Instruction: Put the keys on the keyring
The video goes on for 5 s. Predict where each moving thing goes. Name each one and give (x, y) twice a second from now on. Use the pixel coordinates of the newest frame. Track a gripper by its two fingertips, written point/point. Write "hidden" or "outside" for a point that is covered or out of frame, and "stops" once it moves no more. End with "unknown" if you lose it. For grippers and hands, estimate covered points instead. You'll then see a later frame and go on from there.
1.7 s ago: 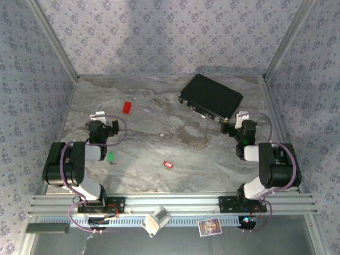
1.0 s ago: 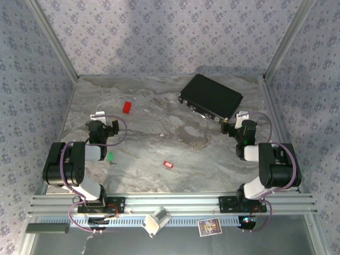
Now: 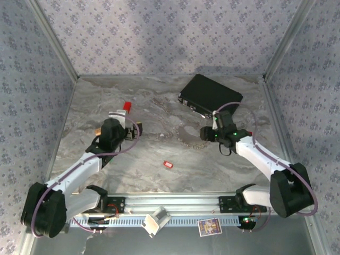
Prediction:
metal keyring disc with small rings: (192, 135) (192, 135) (192, 135) (192, 135) (192, 136) (191, 139) (190, 141) (190, 141) (189, 139) (188, 133) (184, 130)
robot's left gripper: (120, 122)/(138, 123) (132, 135)/(148, 133) (133, 134)/(149, 133) (133, 134)/(148, 132) (131, 132)/(147, 131) (131, 133)/(146, 131) (130, 133)/(146, 132) (130, 133)/(146, 132) (130, 133)/(146, 132) (134, 114)/(149, 119) (147, 110)/(157, 119)
robot's right gripper: (203, 133)/(213, 133) (195, 146)/(202, 146) (195, 143)/(199, 144) (196, 144)/(196, 144) (193, 145)/(193, 145) (192, 148)/(192, 148) (190, 151)/(193, 150) (190, 152)/(192, 152) (192, 152)/(192, 152) (196, 125)/(196, 125) (186, 114)/(186, 114)

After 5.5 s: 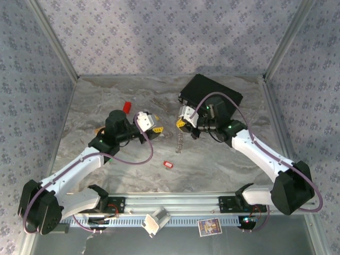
metal keyring disc with small rings: (180, 137) (173, 145) (172, 150) (171, 152) stops
robot's left gripper: (159, 120)/(163, 128) (164, 132)/(166, 138) (169, 141)/(170, 147) (168, 141)/(169, 147) (168, 143)/(169, 147) (169, 144)/(169, 147) (169, 146)/(169, 146) stops
robot's right gripper: (177, 125)/(177, 125) (172, 134)/(172, 134) (171, 139)/(171, 139) (171, 143)/(171, 143) (169, 145)/(169, 145) (168, 145)/(168, 145) (175, 146)/(176, 139) (172, 148)/(173, 144) (172, 147)/(172, 147) (171, 149)/(171, 149) (178, 149)/(179, 145)

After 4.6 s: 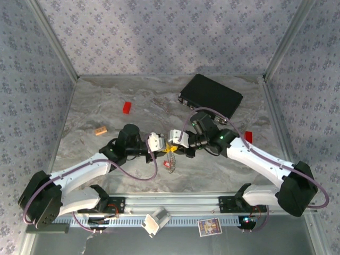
metal keyring disc with small rings: (170, 154) (172, 154) (173, 155) (173, 155) (174, 156) (170, 151) (156, 141) (140, 133) (139, 137) stops
robot's left gripper: (170, 149)/(170, 149) (171, 147)/(171, 147) (172, 147)/(172, 147) (172, 147)/(172, 149) (172, 148)/(172, 149) (167, 143)/(167, 143) (149, 130)/(149, 130) (132, 125)/(132, 125) (133, 129)/(133, 129) stops
robot's right gripper: (171, 149)/(172, 148) (178, 150)/(178, 147) (174, 149)/(175, 145) (174, 148)/(174, 148) (174, 150)/(174, 150) (182, 148)/(186, 140) (177, 158)/(182, 152) (167, 162)/(173, 156) (168, 164)/(176, 165) (170, 168)/(176, 169) (171, 167)/(175, 168)

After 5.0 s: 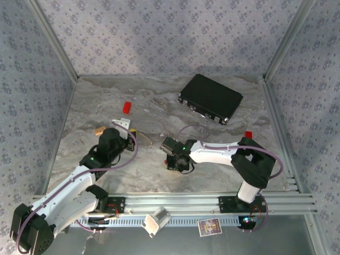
metal keyring disc with small rings: (140, 138) (141, 138) (160, 149) (168, 154) (173, 156) stops
key with red tag: (169, 164) (169, 164) (182, 149) (177, 151) (176, 150) stops
robot's left gripper: (134, 131)/(134, 131) (136, 131)/(136, 131) (155, 139)/(155, 140) (167, 149)/(167, 149) (169, 146)/(169, 146) stops
robot's right gripper: (171, 167)/(175, 167) (175, 165)/(175, 165) (182, 148)/(182, 148) (178, 150)/(178, 150) (178, 147)/(178, 147) (176, 141)/(176, 141) stops

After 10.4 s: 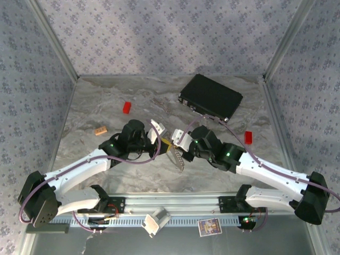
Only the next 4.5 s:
metal keyring disc with small rings: (174, 154) (174, 154) (175, 154) (173, 155) (173, 156) (174, 158) (174, 160) stops
key with red tag: (174, 148) (174, 148) (173, 149) (172, 149) (172, 152) (173, 155) (174, 156) stops
robot's left gripper: (171, 145)/(171, 146) (171, 145)/(171, 146) (171, 146)/(171, 146) (171, 144)/(172, 145) (171, 150)/(171, 150) (172, 150)/(172, 151) (172, 150)/(172, 150) (172, 149)/(172, 153) (171, 152)/(172, 155) (172, 153)/(172, 154)
robot's right gripper: (175, 143)/(175, 143) (175, 144)/(175, 144) (174, 146)/(174, 146) (173, 151)/(175, 145) (181, 150)/(183, 143) (175, 154)/(177, 148) (174, 151)/(174, 148) (174, 152)/(174, 152) (175, 153)/(175, 153) (177, 153)/(178, 147)

